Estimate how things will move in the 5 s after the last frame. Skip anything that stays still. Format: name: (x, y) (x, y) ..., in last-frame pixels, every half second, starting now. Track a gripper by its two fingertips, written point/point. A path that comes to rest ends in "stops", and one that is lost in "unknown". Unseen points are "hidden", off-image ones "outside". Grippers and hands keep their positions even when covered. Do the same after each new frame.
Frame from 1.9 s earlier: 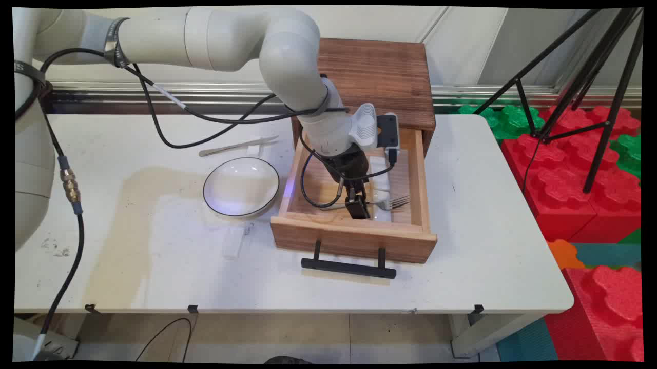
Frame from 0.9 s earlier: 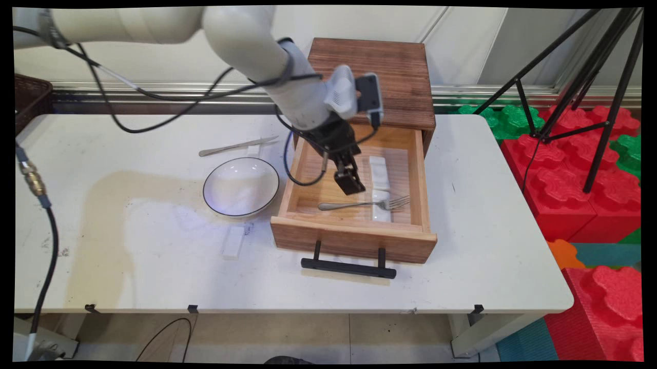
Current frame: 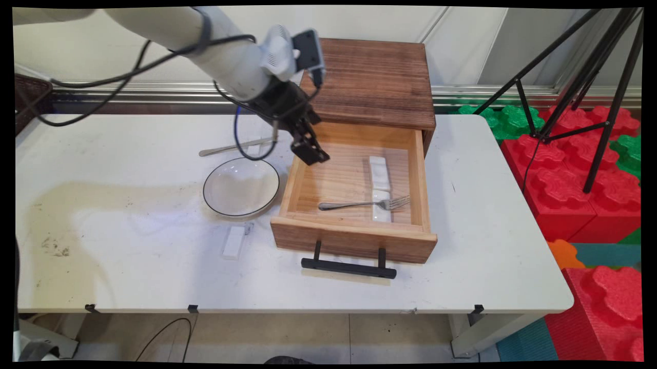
black gripper: (318, 162)/(319, 150) (287, 154)/(290, 142) (257, 146)/(261, 135) (240, 138)/(244, 129) (226, 130)/(230, 122) (229, 133)/(229, 124) (232, 137)/(229, 127) (234, 143)/(231, 133) (236, 151)/(233, 139) (237, 155)/(234, 143) (239, 151)/(238, 144)

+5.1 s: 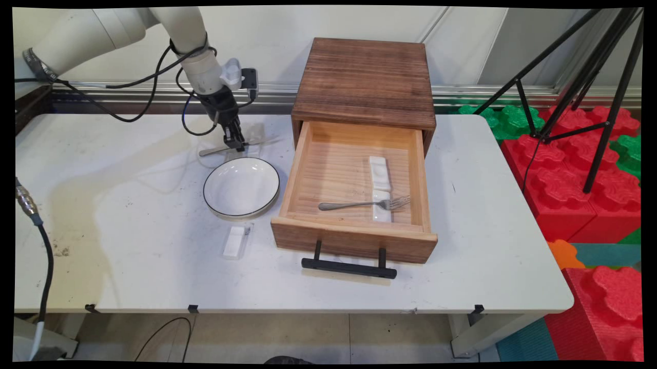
silver table knife: (239, 146) (238, 143) (231, 135) (223, 119) (220, 106) (229, 95) (261, 98) (302, 107) (343, 116) (369, 131) (373, 148)
black gripper: (239, 150)/(238, 145) (237, 147)/(236, 142) (232, 139)/(231, 134) (225, 124)/(224, 119) (222, 112)/(221, 107) (230, 102)/(229, 96) (260, 105)/(259, 100) (300, 115)/(299, 109) (339, 124)/(338, 118) (366, 140)/(365, 133) (370, 156)/(369, 150)

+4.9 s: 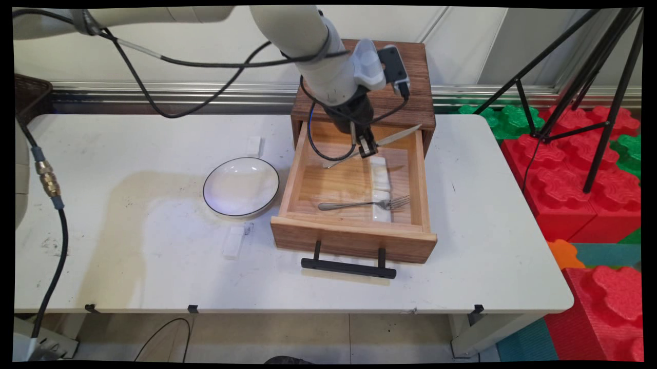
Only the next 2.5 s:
silver table knife: (374, 147) (372, 157) (371, 164) (370, 168) (365, 172) (360, 176)
black gripper: (370, 155)/(369, 149) (371, 164)/(369, 158) (368, 172)/(366, 166) (366, 176)/(365, 170) (370, 180)/(367, 170) (375, 183)/(370, 169)

